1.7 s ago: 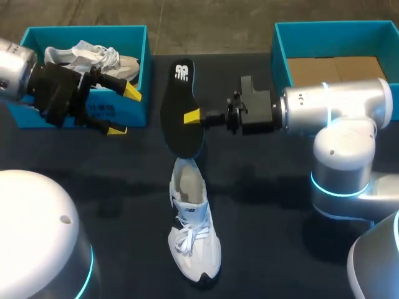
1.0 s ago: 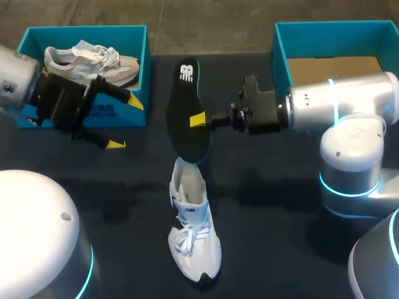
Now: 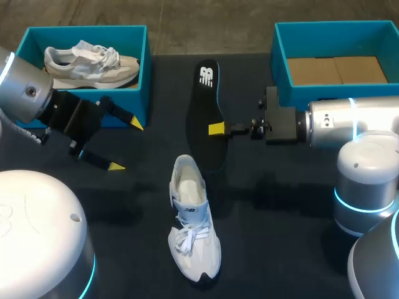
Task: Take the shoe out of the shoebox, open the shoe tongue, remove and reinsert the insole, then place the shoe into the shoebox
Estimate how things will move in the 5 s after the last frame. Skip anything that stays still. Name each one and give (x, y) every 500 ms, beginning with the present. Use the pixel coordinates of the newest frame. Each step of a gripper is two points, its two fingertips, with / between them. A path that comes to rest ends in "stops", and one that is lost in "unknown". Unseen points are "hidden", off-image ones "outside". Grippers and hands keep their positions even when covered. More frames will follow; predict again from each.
black insole: (207, 118) (210, 118) (209, 119) (205, 125) (197, 131) (192, 134) (187, 137) (182, 140) (179, 137) (175, 137) (175, 141)
robot's left gripper: (139, 132)/(123, 166) (132, 137)/(119, 170) (134, 143)/(124, 171) (147, 153)/(133, 179) (146, 155)/(134, 181) (146, 162)/(135, 188) (147, 163)/(136, 188) (148, 171)/(140, 197) (148, 174)/(140, 200) stops
robot's right gripper: (209, 131)/(209, 131) (212, 132)/(213, 132) (211, 137)/(211, 137) (206, 144)/(207, 144) (201, 147)/(201, 147) (188, 149)/(188, 148) (186, 148)/(186, 147) (185, 160)/(185, 159) (181, 158)/(181, 157) (178, 156)/(178, 155) (176, 161)/(177, 160)

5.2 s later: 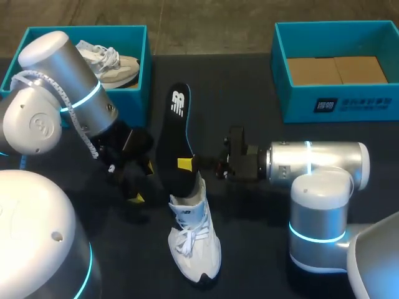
black insole: (176, 143) (179, 145) (178, 145) (176, 145) (175, 141) (176, 137) (178, 135) (181, 133) (183, 133) (184, 135) (185, 138)
robot's right gripper: (178, 163)/(178, 163) (180, 167)/(180, 166) (180, 171)/(181, 171) (177, 168)/(177, 167) (176, 162)/(176, 161) (178, 158)/(178, 157) (180, 155)/(180, 154) (185, 151)/(185, 150) (184, 153)/(184, 153) (184, 155)/(184, 155) (187, 158)/(187, 157)

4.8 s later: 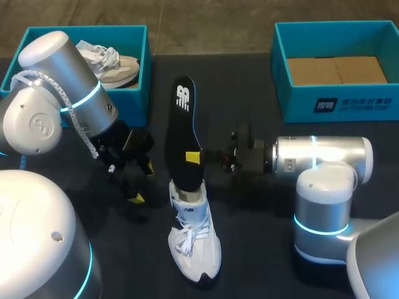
black insole: (184, 136) (186, 140) (187, 143) (189, 146) (188, 150) (188, 153) (189, 156) (189, 159) (189, 162) stops
robot's right gripper: (186, 156)/(186, 156) (187, 159)/(187, 159) (187, 162)/(188, 162) (190, 166)/(190, 165) (189, 169)/(189, 168) (189, 172)/(189, 171) (189, 176)/(189, 176) (190, 179)/(190, 179) (189, 184)/(189, 184) (189, 186)/(190, 185) (188, 187)/(188, 187)

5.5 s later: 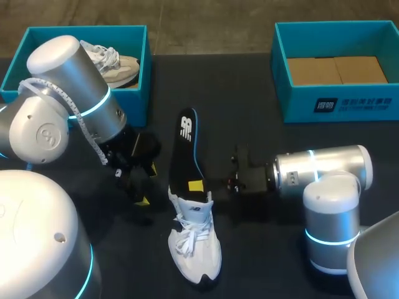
robot's right gripper: (189, 187)/(190, 187) (188, 186)/(188, 186) (188, 186)/(188, 186) (188, 186)/(188, 186) (187, 186)/(188, 185) (185, 179)/(188, 177) (182, 173)/(185, 171) (182, 165)/(184, 164) (183, 166)/(183, 166) (182, 168)/(182, 168) (185, 174)/(185, 174)

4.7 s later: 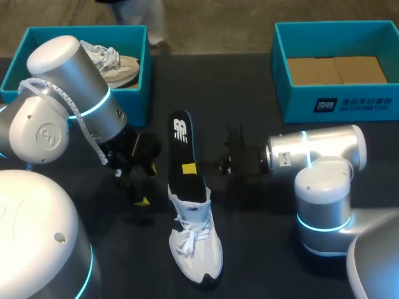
black insole: (185, 166) (187, 173) (187, 180) (188, 182) (188, 181) (188, 181) (187, 183) (187, 187) (187, 190) (188, 194) (188, 198)
robot's right gripper: (183, 170)/(183, 170) (185, 177)/(185, 177) (185, 185)/(185, 185) (185, 188)/(186, 187) (184, 182)/(186, 181) (183, 173)/(185, 172) (183, 173)/(183, 173) (185, 182)/(185, 182) (186, 191)/(186, 191) (185, 187)/(187, 185) (186, 176)/(187, 175)

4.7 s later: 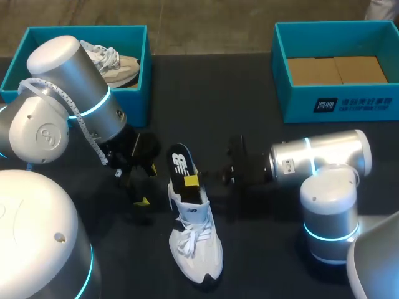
black insole: (188, 196) (189, 199) (189, 203) (189, 206) (190, 208) (190, 210) (191, 212) (191, 212) (191, 212) (192, 215) (193, 219)
robot's right gripper: (185, 183)/(188, 181) (186, 175)/(186, 175) (187, 184)/(187, 184) (187, 188)/(188, 188) (180, 181)/(181, 180) (178, 177)/(178, 177) (183, 185)/(184, 185) (183, 186)/(186, 185) (183, 179)/(185, 178) (187, 177)/(187, 177) (189, 187)/(190, 187)

